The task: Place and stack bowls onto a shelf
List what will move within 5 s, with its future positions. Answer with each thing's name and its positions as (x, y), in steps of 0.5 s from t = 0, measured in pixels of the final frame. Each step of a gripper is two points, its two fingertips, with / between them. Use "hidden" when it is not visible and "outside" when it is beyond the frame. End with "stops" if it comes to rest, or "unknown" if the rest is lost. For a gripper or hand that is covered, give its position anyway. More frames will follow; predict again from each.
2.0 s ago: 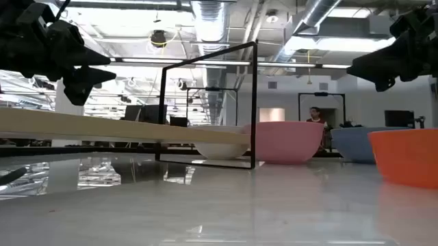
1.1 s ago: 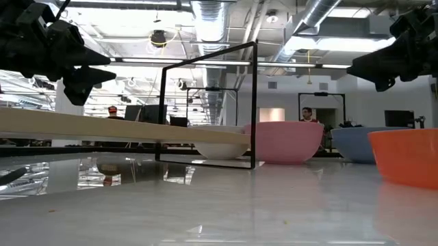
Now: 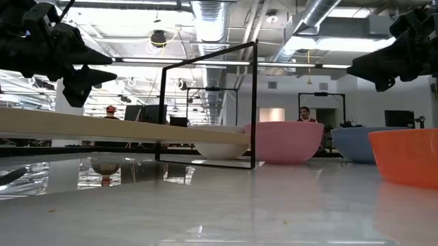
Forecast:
blue bowl: (371, 144) (371, 144) (371, 144) (371, 144) (371, 144) (371, 144) (371, 144) (371, 144) (372, 143) (376, 136) (323, 53)
right gripper: (352, 61)/(346, 71) (352, 42)/(346, 56) (351, 23)/(345, 41) (354, 29)/(350, 41) (358, 42)/(357, 45) (361, 55)/(364, 49) (369, 88)/(368, 84) (375, 118)/(372, 115) (375, 128)/(373, 126) (372, 126)/(370, 124) (324, 33)/(323, 31)

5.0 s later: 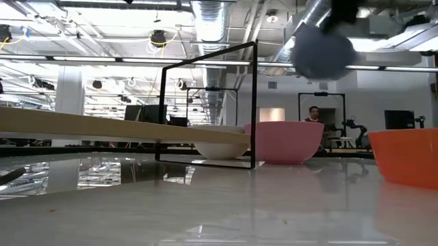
blue bowl: (323, 53) (266, 23) (228, 5) (196, 10) (191, 18) (178, 24) (177, 28) (163, 26) (118, 31) (50, 22) hidden

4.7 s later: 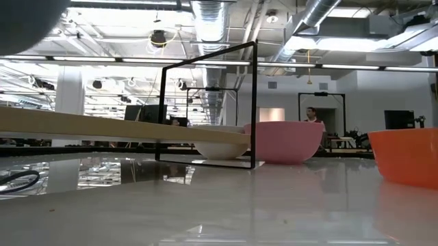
blue bowl: (17, 15) hidden hidden hidden hidden (1, 33) (3, 40) stops
pink bowl: (284, 142) (284, 142) (284, 142) (284, 142) (284, 142) (284, 142) (284, 142) (284, 142) (287, 142) (290, 142) (293, 131)
right gripper: outside outside outside outside outside outside outside (292, 42)/(283, 49) (293, 75)/(287, 79) (294, 109)/(291, 109) (296, 123)/(294, 120)

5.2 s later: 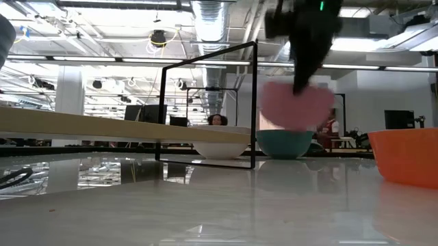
pink bowl: (296, 106) (272, 8) hidden hidden hidden hidden hidden (98, 1) hidden hidden hidden

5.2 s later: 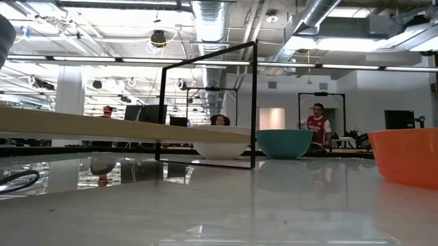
pink bowl: hidden (1, 2) (2, 6) (4, 17) stops

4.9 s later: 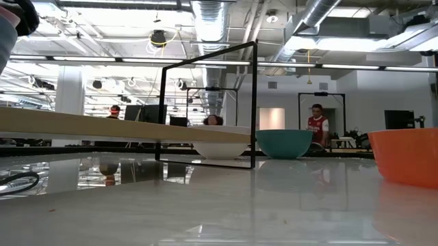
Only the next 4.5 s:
right gripper: outside outside outside outside outside outside (277, 114)/(274, 113) (281, 125)/(279, 123) (284, 134)/(283, 132) outside

